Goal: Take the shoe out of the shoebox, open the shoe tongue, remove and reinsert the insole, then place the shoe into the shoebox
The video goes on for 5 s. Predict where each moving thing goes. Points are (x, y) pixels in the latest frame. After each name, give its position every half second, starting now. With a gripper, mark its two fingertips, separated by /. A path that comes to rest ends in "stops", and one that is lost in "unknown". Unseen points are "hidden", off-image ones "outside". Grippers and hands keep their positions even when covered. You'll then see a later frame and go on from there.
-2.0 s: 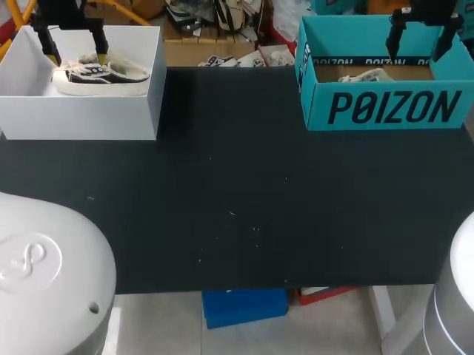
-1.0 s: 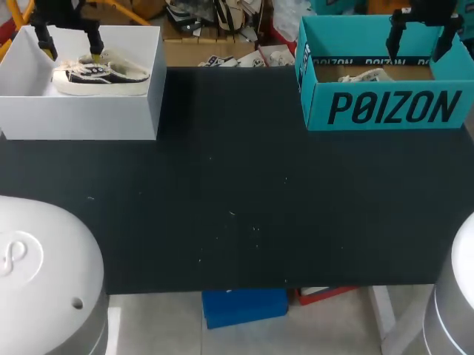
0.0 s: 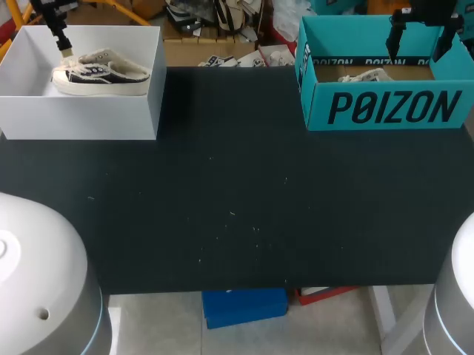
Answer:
black and white canvas sneaker: (101, 75) (101, 75) (101, 75) (101, 75) (101, 75) (101, 75) (101, 75) (101, 77) (101, 65) (100, 42) (104, 21)
robot's left gripper: (59, 34)/(68, 54) (73, 34)/(64, 53) (80, 48)/(71, 67) (95, 62)/(89, 75) (93, 64)/(89, 74) (98, 73)/(93, 83) (102, 83)/(98, 92) (103, 87)/(103, 88) (103, 75)/(103, 76) (99, 50)/(99, 51) (106, 26)/(106, 26)

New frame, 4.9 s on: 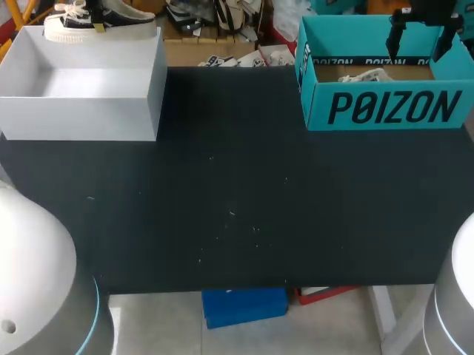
black and white canvas sneaker: (99, 21) (122, 22) (158, 84) (186, 122) (208, 155) (218, 175) (220, 184) stops
robot's left gripper: (103, 29)/(102, 30) (127, 30)/(127, 30) (163, 92)/(163, 93) (190, 135)/(190, 136) (216, 168)/(216, 169) (224, 188)/(224, 189) (227, 184)/(225, 198) (219, 148)/(215, 178) (188, 130)/(179, 158) (177, 130)/(167, 159) (149, 128)/(138, 156)

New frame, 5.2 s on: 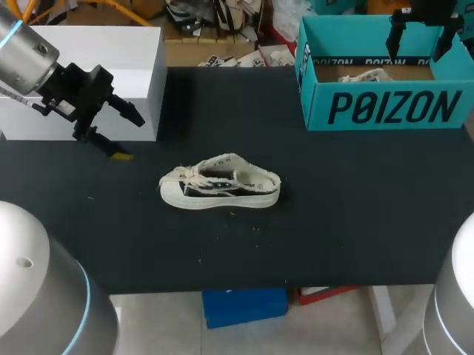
robot's right gripper: (393, 61)/(431, 60) (393, 61)/(431, 60) (393, 61)/(431, 60) (380, 64)/(416, 59) (348, 83)/(376, 64) (353, 87)/(381, 67) (339, 109)/(357, 85) (335, 122)/(339, 93) (337, 123)/(341, 94) (318, 141)/(316, 109) (294, 169)/(295, 137)

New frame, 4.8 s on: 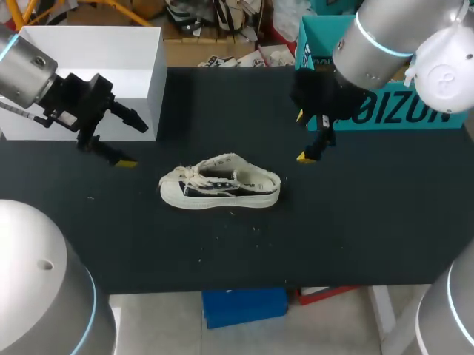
robot's left gripper: (146, 134)/(136, 164) (146, 134)/(136, 164) (146, 134)/(136, 164) (146, 134)/(136, 164) (146, 134)/(136, 164) (146, 134)/(136, 164) (146, 134)/(136, 164) (146, 134)/(136, 164) (148, 140)/(139, 168) (176, 149)/(175, 175) (170, 152)/(176, 174)
robot's right gripper: (301, 159)/(300, 127) (285, 179)/(287, 146) (277, 191)/(277, 158) (274, 195)/(273, 164) (266, 199)/(266, 169) (259, 202)/(259, 173) (258, 206)/(259, 177) stops

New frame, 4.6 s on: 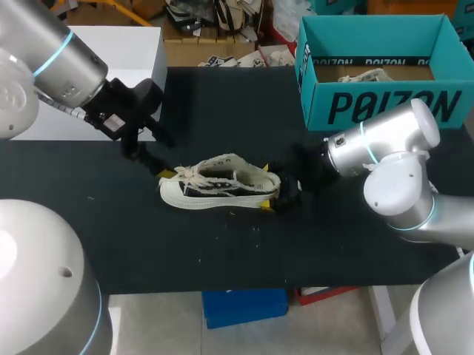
robot's left gripper: (175, 149)/(175, 175) (176, 153)/(186, 172) (187, 160)/(210, 168) (183, 167)/(213, 171) (182, 162)/(218, 161) (190, 158)/(229, 160) (207, 160)/(244, 168) (209, 163)/(243, 179) (208, 172)/(239, 187) (223, 178)/(230, 181) (226, 170)/(227, 170)

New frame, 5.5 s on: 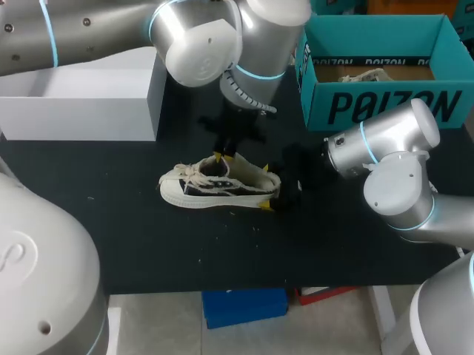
robot's left gripper: (220, 159)/(221, 159) (208, 159)/(209, 159) (192, 163)/(192, 163) (180, 174)/(181, 174) (175, 169)/(190, 169) (202, 146)/(221, 153) (230, 158)/(230, 158) (229, 160)/(229, 160) (227, 162)/(227, 162) (226, 173)/(226, 173) (228, 172)/(228, 172)

